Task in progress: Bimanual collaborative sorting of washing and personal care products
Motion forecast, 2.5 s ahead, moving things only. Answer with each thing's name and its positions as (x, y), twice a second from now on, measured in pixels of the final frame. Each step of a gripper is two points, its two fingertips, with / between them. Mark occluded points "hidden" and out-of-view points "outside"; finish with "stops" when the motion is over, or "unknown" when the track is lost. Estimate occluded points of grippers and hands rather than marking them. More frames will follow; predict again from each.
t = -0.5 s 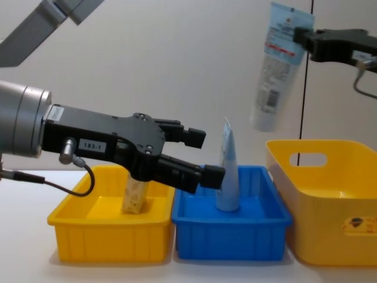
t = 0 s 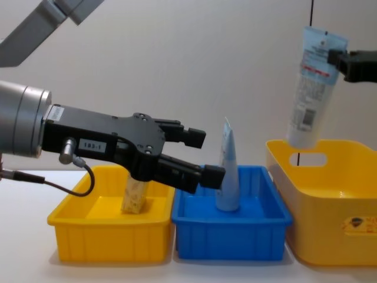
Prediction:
light blue and white tube with barcode: (315, 86) (316, 125) (339, 189) (352, 228) stops
right gripper: (330, 57)/(333, 55) (329, 96)/(332, 94) (311, 116)/(326, 111) (296, 114)/(324, 106) (285, 75)/(322, 68) (276, 51)/(313, 45)

